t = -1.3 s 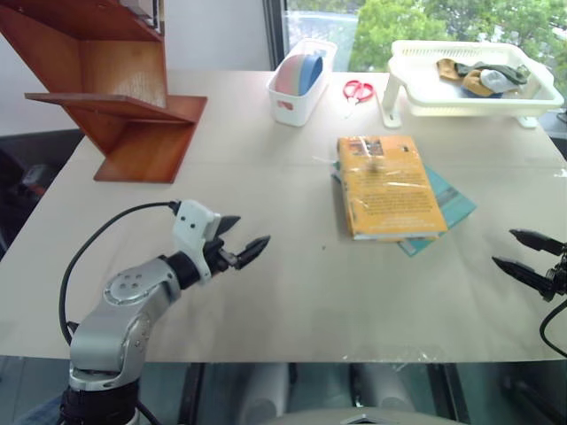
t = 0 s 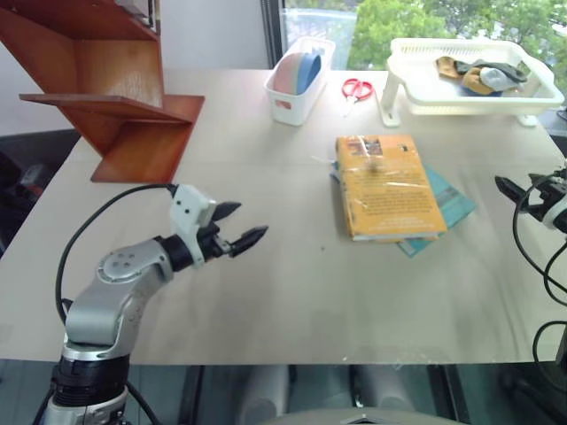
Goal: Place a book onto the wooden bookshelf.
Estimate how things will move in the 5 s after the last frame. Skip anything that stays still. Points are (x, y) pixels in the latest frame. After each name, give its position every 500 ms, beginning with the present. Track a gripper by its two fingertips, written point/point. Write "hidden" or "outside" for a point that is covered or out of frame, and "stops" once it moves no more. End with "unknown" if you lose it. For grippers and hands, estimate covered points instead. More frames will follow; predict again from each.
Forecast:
orange book: (388, 187) (379, 186) (358, 192) (334, 219) (322, 234) (327, 234) (330, 235) (330, 238) (330, 241) (326, 178) (276, 90)
teal book: (402, 193) (394, 192) (372, 197) (348, 218) (336, 231) (342, 232) (343, 234) stops
left gripper: (241, 204)/(268, 227) (223, 193)/(244, 225) (214, 190)/(230, 226) (214, 196)/(231, 230) (229, 216)/(245, 240) (266, 230)/(271, 242) (289, 233)/(285, 242) (289, 244)/(285, 252) (291, 244)/(286, 256) (293, 201)/(288, 211) (243, 112)/(245, 124)
right gripper: (528, 174)/(494, 177) (471, 179)/(444, 184) (422, 186)/(401, 196) (400, 195)/(381, 209) (414, 197)/(397, 218) (451, 198)/(438, 232) (461, 202)/(451, 244) (462, 196)/(451, 239) (462, 192)/(451, 235) (473, 177)/(462, 219) (494, 148)/(486, 174)

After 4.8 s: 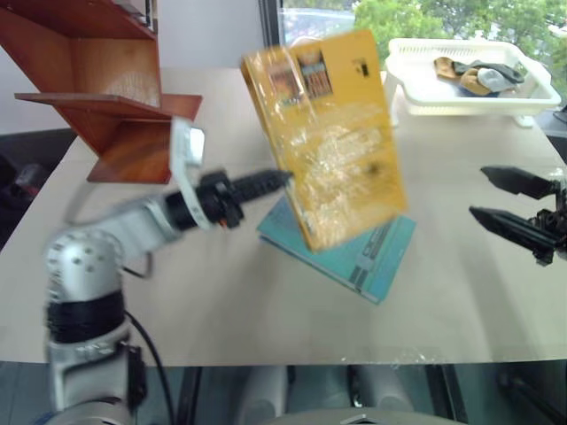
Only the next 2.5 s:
orange book: (324, 140) (204, 14) (116, 49) (97, 70) (94, 78) (90, 85)
left gripper: (293, 174)/(289, 183) (167, 19)/(179, 35) (96, 40)/(99, 57) (112, 84)/(122, 106) (150, 118)/(168, 146) (188, 152)/(214, 187)
right gripper: (480, 168)/(469, 209) (514, 117)/(511, 122) (502, 120)/(499, 125) (499, 137)/(500, 150) (494, 159)/(500, 181) (490, 180)/(500, 212)

